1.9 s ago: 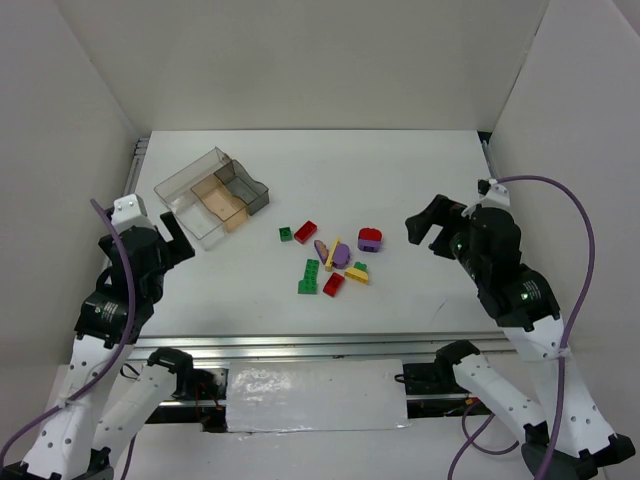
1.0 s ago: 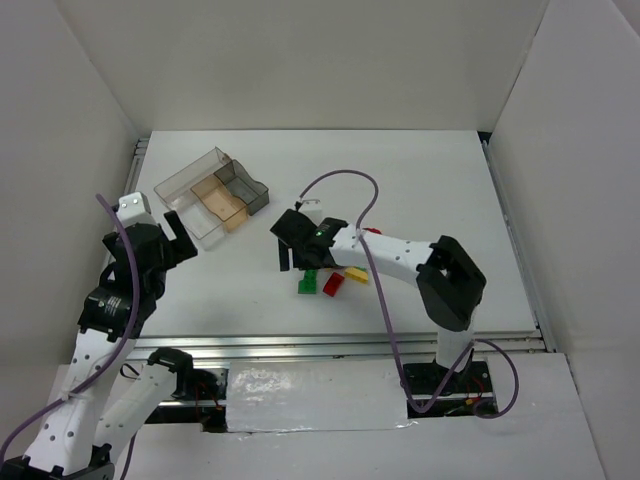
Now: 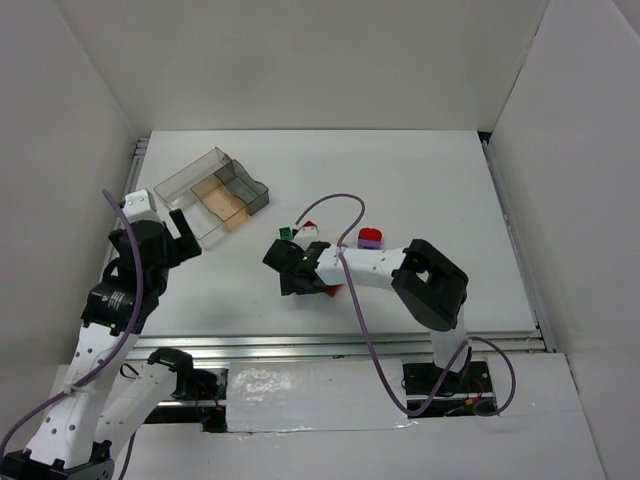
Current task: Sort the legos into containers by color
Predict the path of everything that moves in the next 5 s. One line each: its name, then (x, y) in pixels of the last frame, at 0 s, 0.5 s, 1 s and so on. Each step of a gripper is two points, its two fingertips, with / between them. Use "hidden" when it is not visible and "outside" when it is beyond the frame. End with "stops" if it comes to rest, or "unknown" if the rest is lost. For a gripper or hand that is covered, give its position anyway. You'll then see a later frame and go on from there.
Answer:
green lego brick: hidden hidden hidden hidden (251, 183) (251, 192) stops
square green lego brick: (286, 234) (286, 234) hidden (286, 234) (286, 234) (286, 234) (286, 234) (286, 234) (282, 238) (251, 188) (249, 186)
robot's right gripper: (294, 288)/(322, 285) (296, 287)/(314, 285) (251, 258)/(269, 255) (254, 177)/(269, 179) (238, 182)/(257, 184) (246, 185)/(275, 186) (267, 219)/(290, 215) (274, 235)/(295, 231) (276, 237)/(287, 235) (246, 183)/(257, 185) (238, 170)/(250, 173)

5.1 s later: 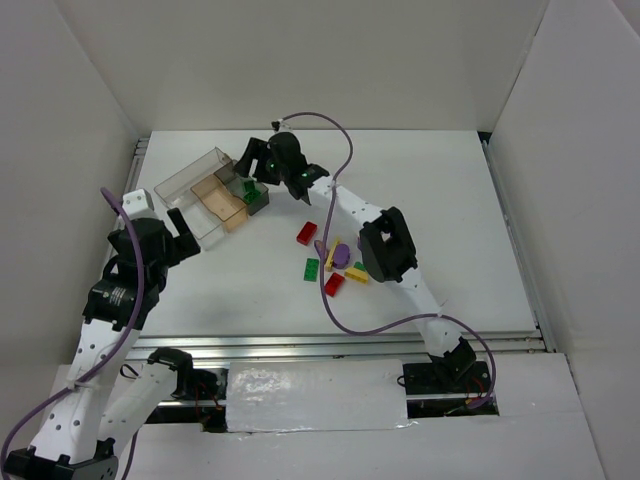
long green lego brick: (311, 269) (311, 269) (311, 269) hidden hidden hidden hidden (243, 188) (242, 189) hidden (242, 189)
robot's left gripper: (152, 247)/(188, 233) (163, 243)/(199, 232) (269, 260)/(302, 263) (292, 267)/(320, 273) (300, 271)/(313, 274) (282, 242)/(293, 242) (238, 183)/(248, 178) (230, 187)/(254, 176) (219, 175)/(249, 161) (217, 224)/(251, 217) (212, 243)/(247, 240)
robot's right gripper: (233, 170)/(255, 175) (267, 183)/(297, 188) (353, 205)/(387, 213) (357, 234)/(390, 238) (357, 234)/(390, 238) (359, 234)/(392, 238) (355, 237)/(388, 240) (347, 242)/(380, 242) (357, 237)/(390, 242) (354, 257)/(385, 264) (352, 264)/(372, 270)

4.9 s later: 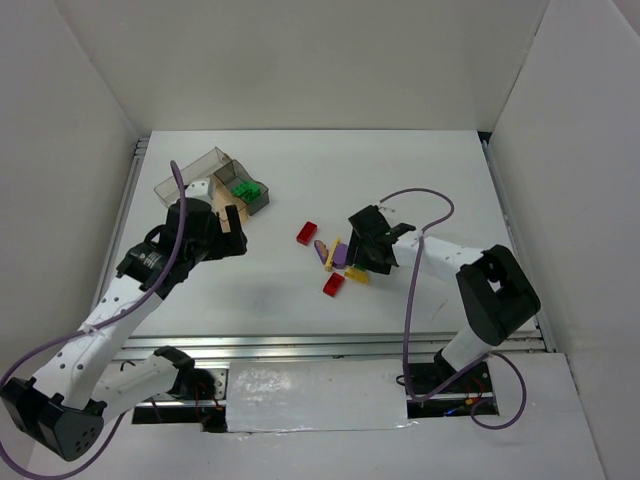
small green lego brick: hidden hidden hidden (342, 243) (339, 241) (333, 237) (348, 226) (356, 226) (352, 232) hidden hidden
yellow lego brick: (357, 275) (359, 270) (358, 264) (342, 253) (334, 249) (328, 244) (309, 236) (261, 211) (226, 193) (225, 199) (224, 202)
robot's left gripper: (210, 242)/(245, 238) (214, 242)/(249, 239) (265, 250)/(290, 252) (309, 241)/(331, 251) (313, 236)/(334, 249) (328, 243)/(337, 250) (316, 238)/(326, 243) (233, 197)/(245, 192) (217, 195)/(230, 188) (202, 204)/(228, 188) (165, 191)/(198, 176)
robot's right gripper: (351, 264)/(375, 269) (356, 268)/(368, 271) (356, 245)/(367, 252) (340, 232)/(347, 243) (342, 232)/(348, 244) (333, 230)/(341, 241) (346, 220)/(353, 231) (364, 220)/(372, 231) (354, 226)/(364, 234) (303, 198)/(314, 203) (243, 181)/(253, 186)

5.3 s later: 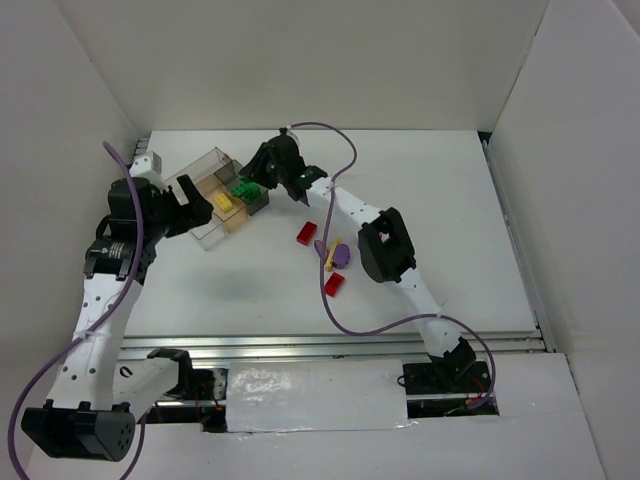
red lego brick: (306, 233) (306, 233) (306, 233) (306, 233) (306, 233) (298, 229) (261, 220) (192, 218) (198, 219) stops
robot's left gripper: (177, 215)/(210, 205) (179, 217)/(211, 207) (186, 219)/(217, 209) (263, 224)/(293, 222) (295, 220)/(322, 224) (299, 232)/(311, 234) (236, 191)/(249, 188) (180, 218)/(192, 213) (176, 217)/(205, 202) (308, 252)/(340, 261) (314, 276)/(339, 286)
robot's right gripper: (241, 173)/(250, 178) (234, 170)/(254, 181) (267, 176)/(296, 187) (357, 230)/(389, 242) (372, 229)/(403, 241) (371, 239)/(402, 249) (369, 241)/(400, 250) (364, 247)/(395, 254) (363, 249)/(394, 255) (384, 240)/(416, 250) (383, 243)/(415, 252)

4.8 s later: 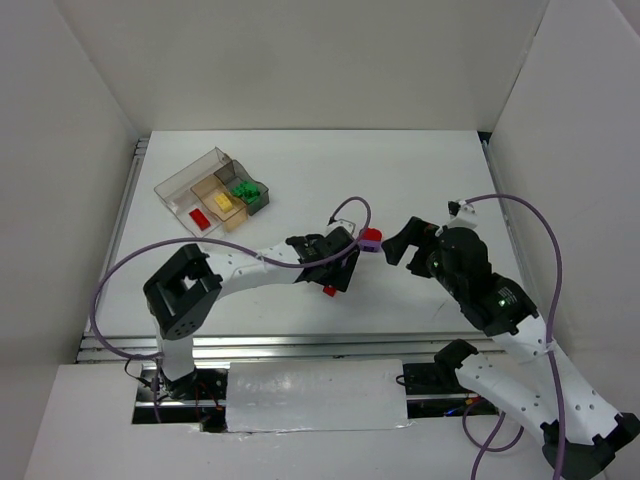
red lego brick: (333, 284) (309, 264) (246, 213) (209, 203) (200, 228) (203, 233) (203, 233) hidden (203, 233) stops
rounded red lego piece: (370, 235) (370, 235) (370, 235) (370, 235) (370, 235) (370, 235) (370, 235) (374, 234) (357, 225) (351, 223) (348, 220)
purple lego brick: (369, 245) (369, 245) (369, 245) (369, 245) (369, 245) (369, 245) (369, 245) (372, 242) (351, 232) (345, 229) (343, 227)
robot's left gripper: (312, 272)/(341, 283) (324, 281)/(335, 286) (265, 213)/(279, 212) (190, 203)/(201, 197) (178, 224)/(205, 209) (200, 211)/(234, 200) (214, 232)/(248, 226) (239, 236)/(270, 232) (323, 231)/(345, 238) (333, 226)/(352, 235) (340, 223)/(348, 227)
robot's right gripper: (384, 243)/(416, 252) (382, 244)/(414, 253) (378, 243)/(410, 251) (362, 245)/(394, 250) (356, 244)/(389, 248) (359, 216)/(391, 222) (359, 235)/(388, 240) (364, 234)/(386, 242) (350, 212)/(366, 233) (350, 209)/(363, 232) (346, 207)/(359, 229)

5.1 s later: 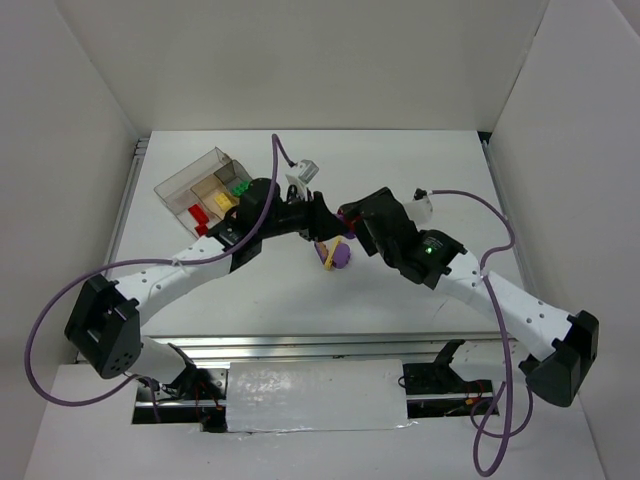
rounded red lego piece: (348, 219) (387, 207) (369, 212) (357, 221) (339, 228) (277, 222) (222, 208) (199, 206) (197, 215) (192, 215) (189, 216)
purple lego brick: (343, 227) (226, 193) (195, 207) (185, 185) (186, 180) (193, 184) stops
robot's left gripper: (338, 222)/(347, 226) (222, 195)/(234, 190) (186, 209)/(197, 201) (170, 180)/(180, 172) (165, 178)/(185, 162) (148, 163)/(173, 140) (138, 206)/(170, 187) (138, 209)/(171, 190) (138, 210)/(171, 191) (140, 210)/(172, 192) (154, 208)/(186, 193)
robot's right gripper: (347, 206)/(361, 228) (388, 195)/(401, 217) (362, 205)/(381, 219) (348, 216)/(368, 227) (337, 226)/(356, 233) (270, 221)/(291, 224) (195, 200)/(213, 210) (189, 200)/(206, 210) (189, 213)/(207, 223) (186, 207)/(210, 220) (244, 193)/(276, 199)

